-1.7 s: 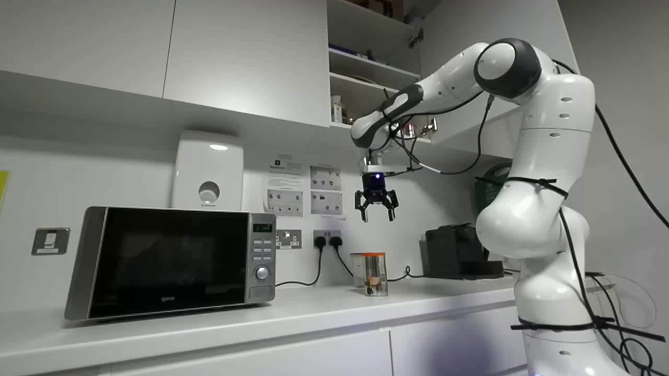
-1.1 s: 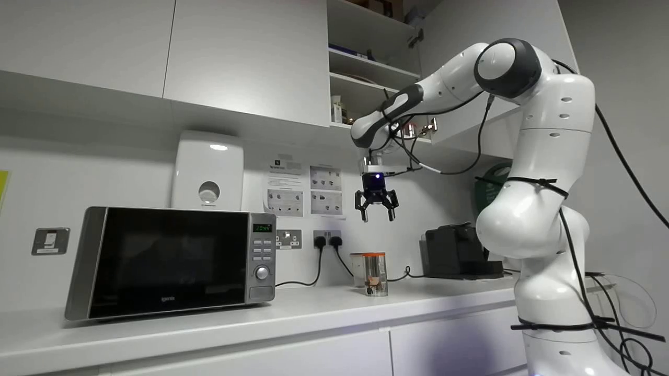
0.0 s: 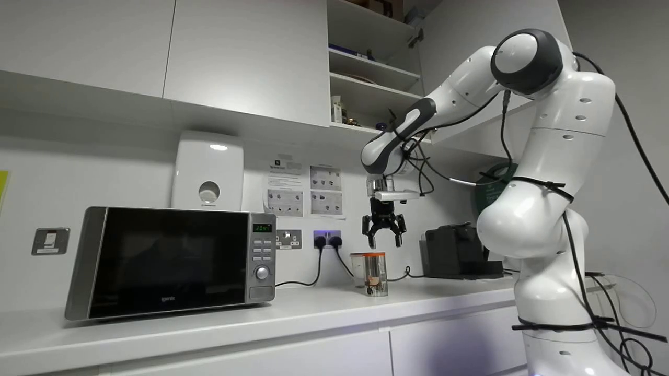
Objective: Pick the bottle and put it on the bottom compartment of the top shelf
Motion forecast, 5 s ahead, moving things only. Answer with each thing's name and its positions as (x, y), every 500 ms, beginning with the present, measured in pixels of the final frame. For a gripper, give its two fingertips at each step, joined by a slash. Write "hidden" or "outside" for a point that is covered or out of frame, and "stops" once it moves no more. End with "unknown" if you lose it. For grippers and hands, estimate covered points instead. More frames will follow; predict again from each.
gripper: (398, 247)/(374, 249) (398, 249)/(375, 251) (401, 253)/(377, 256) (397, 263)/(373, 264) (391, 260)/(366, 261) (391, 261)/(366, 261) (392, 260)/(367, 262) (397, 266)/(373, 269) (399, 262)/(375, 265) (397, 256)/(374, 259) (401, 259)/(378, 263)

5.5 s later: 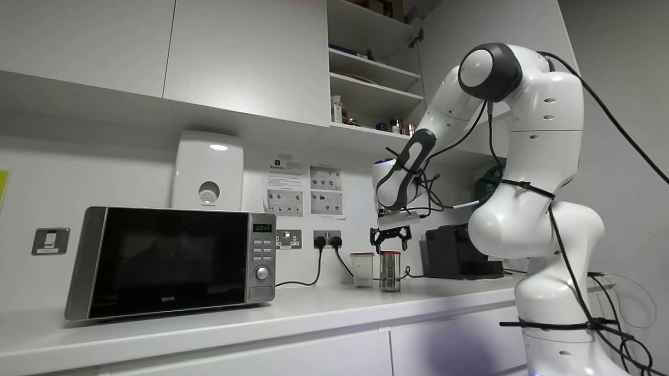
gripper: (402, 250)/(380, 254) (403, 251)/(380, 254) (395, 257)/(372, 259) (404, 263)/(380, 266) (408, 267)/(385, 272) (403, 257)/(380, 262) (406, 254)/(384, 261) (409, 270)/(386, 278) (404, 263)/(381, 269) (405, 262)/(382, 268) (408, 275)/(384, 280)

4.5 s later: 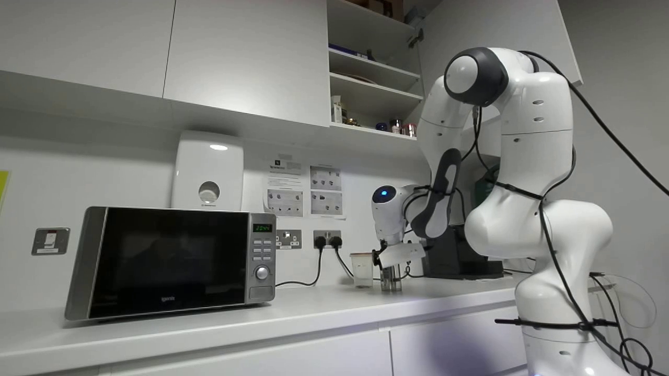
gripper: (405, 263)/(382, 269) (408, 275)/(385, 280) (409, 276)/(385, 281) (406, 273)/(383, 279) (405, 279)/(381, 284) (401, 286)/(378, 291) (401, 285)/(379, 290) (402, 284)/(379, 289) stops

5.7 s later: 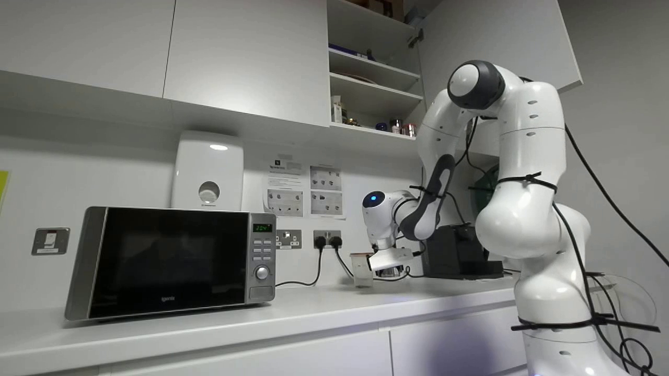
shiny metal bottle with orange lid: (388, 257) (385, 237) (381, 217) (379, 200) (379, 185) (378, 181) (381, 162) (381, 147) (382, 136) (385, 126) (387, 117)
gripper: (398, 270)/(378, 274) (396, 248)/(377, 252) (393, 234)/(373, 238) (390, 206)/(371, 210) (390, 194)/(371, 198) (390, 194)/(371, 198) (393, 176)/(374, 180) (392, 160)/(374, 163) (389, 143)/(371, 145) (395, 128)/(377, 131) (397, 120)/(380, 124)

